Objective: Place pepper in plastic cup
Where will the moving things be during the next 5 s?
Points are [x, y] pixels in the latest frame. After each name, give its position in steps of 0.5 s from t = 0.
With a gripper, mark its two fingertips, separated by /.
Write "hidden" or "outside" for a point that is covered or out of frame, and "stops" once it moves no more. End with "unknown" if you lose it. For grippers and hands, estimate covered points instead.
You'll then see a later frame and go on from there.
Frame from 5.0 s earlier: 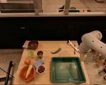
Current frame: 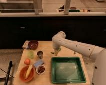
robot's right gripper: [56, 56]/[54, 46] [54, 55]/[52, 46] [53, 55]/[52, 46] [53, 55]/[52, 46] [53, 55]/[52, 46] [53, 55]/[52, 47] [55, 56]/[54, 47] [57, 56]/[55, 47] [58, 55]/[57, 49] [58, 52]/[58, 51] [58, 51]/[58, 50]

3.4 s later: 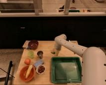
green pepper: [56, 51] [57, 51] [57, 51] [57, 50] [55, 50] [52, 51] [49, 51] [46, 51] [43, 51] [40, 52] [37, 52]
robot's right gripper: [56, 56]/[55, 47] [58, 55]/[56, 49] [58, 53]/[58, 51] [58, 51]/[58, 51] [58, 49]/[58, 48] [56, 47]/[56, 47] [52, 48]/[52, 47] [48, 48]/[48, 48] [43, 49]/[43, 48] [37, 49]/[37, 49] [33, 51]/[32, 50]

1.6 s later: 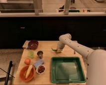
green pepper: [57, 50] [54, 51] [51, 51] [48, 51] [45, 51] [42, 51] [40, 52] [37, 52] [34, 52] [31, 52] [28, 53]
robot's right gripper: [58, 51]/[58, 50] [58, 48]/[58, 48] [55, 48]/[55, 47] [52, 48]/[51, 48] [47, 48]/[47, 48] [42, 49]/[42, 48] [36, 50]/[36, 49] [32, 51]/[32, 50] [30, 52]/[29, 51] [29, 52]/[29, 52] [29, 53]/[29, 52]

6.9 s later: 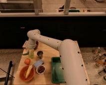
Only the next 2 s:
robot's right gripper: [29, 53]/[29, 53] [29, 53]/[28, 53] [29, 54]/[28, 53] [32, 56]/[28, 51] [34, 57]/[28, 49]

